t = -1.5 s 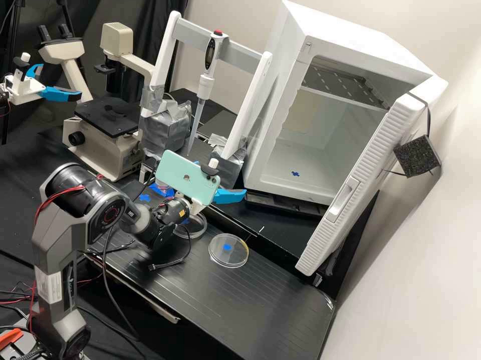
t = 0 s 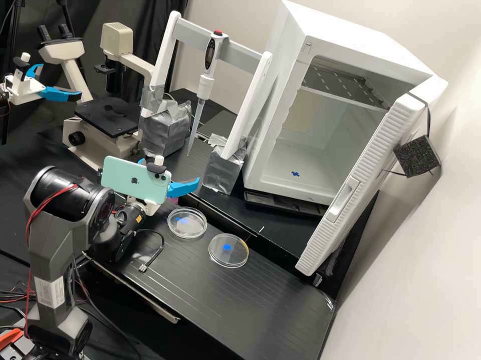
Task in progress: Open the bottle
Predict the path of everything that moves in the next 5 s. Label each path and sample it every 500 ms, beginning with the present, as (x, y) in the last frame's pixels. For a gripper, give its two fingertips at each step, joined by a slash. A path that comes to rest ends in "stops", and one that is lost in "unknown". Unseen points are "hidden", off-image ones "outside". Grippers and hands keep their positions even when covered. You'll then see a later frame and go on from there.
white bottle cap: hidden hidden hidden (164, 175) (164, 175) (164, 175) (163, 172) (162, 163) (165, 165) (159, 175) (153, 184)
robot's right gripper: (181, 168)/(171, 164) (181, 174)/(171, 170) (181, 171)/(170, 167) (177, 171)/(167, 167) (175, 170)/(164, 166) (174, 170)/(163, 166) (174, 170)/(163, 166) (173, 158)/(162, 154) (174, 164)/(162, 160) (149, 173)/(137, 170) (164, 180)/(152, 176)

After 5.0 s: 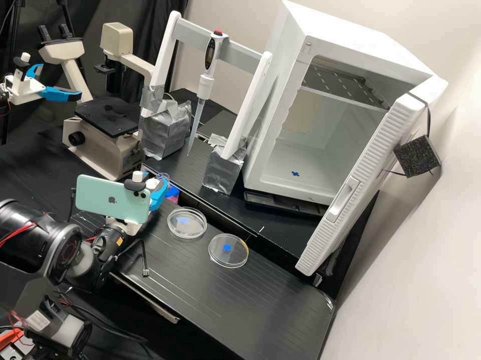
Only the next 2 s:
robot's right gripper: (164, 180)/(152, 176) (161, 184)/(149, 181) (186, 195)/(123, 178) (191, 185)/(124, 167) (221, 197)/(163, 157)

